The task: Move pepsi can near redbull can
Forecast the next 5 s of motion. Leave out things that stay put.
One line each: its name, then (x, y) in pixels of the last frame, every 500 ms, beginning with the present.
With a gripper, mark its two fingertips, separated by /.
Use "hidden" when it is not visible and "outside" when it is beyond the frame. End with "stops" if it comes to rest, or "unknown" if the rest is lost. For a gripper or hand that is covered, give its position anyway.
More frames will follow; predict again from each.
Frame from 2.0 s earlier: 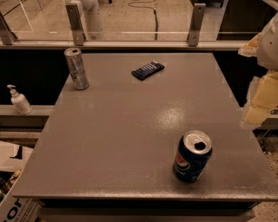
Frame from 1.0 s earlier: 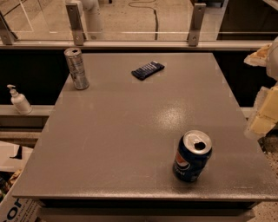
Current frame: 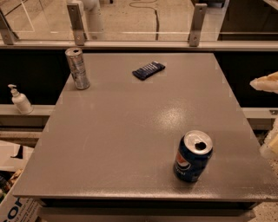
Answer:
blue Pepsi can: (192, 157) (192, 157) (192, 157) (192, 157) (192, 157) (192, 157) (192, 157) (192, 157) (191, 158) (190, 154) (192, 140)
white gripper with yellow fingers: (251, 84)/(263, 153) (246, 92)/(264, 162) (238, 98)/(258, 172) (227, 104)/(247, 180) (221, 105)/(238, 182) (207, 110)/(218, 191) (193, 117)/(201, 200) (181, 126)/(186, 199) (175, 135)/(176, 187) (175, 136)/(173, 171) (179, 124)/(175, 148)

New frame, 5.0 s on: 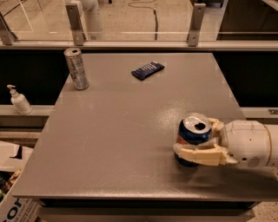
blue Pepsi can: (192, 140) (184, 107) (180, 95) (161, 85) (140, 74) (121, 70) (101, 67) (97, 67) (94, 68) (92, 70) (90, 71)
white gripper with yellow fingers: (179, 124)/(175, 148) (172, 92)/(167, 111) (169, 81)/(162, 98) (149, 71)/(144, 88) (128, 61)/(123, 77) (109, 58)/(104, 73) (89, 55)/(85, 69) (86, 57)/(81, 70) (83, 58)/(78, 71) (82, 59)/(77, 72) (80, 61)/(75, 73)

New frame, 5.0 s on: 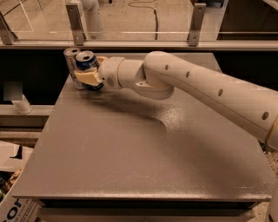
blue Pepsi can: (90, 71) (88, 74) (87, 76) (87, 76) (85, 77) (84, 78) stops
white gripper with yellow fingers: (80, 61)/(75, 73) (78, 63)/(73, 76) (77, 65)/(72, 78) (77, 65)/(71, 79) (77, 65)/(70, 81) (83, 64)/(68, 87) (98, 62)/(66, 97) (108, 61)/(76, 96) (116, 61)/(87, 96) (125, 63)/(98, 100) (132, 65)/(110, 105)

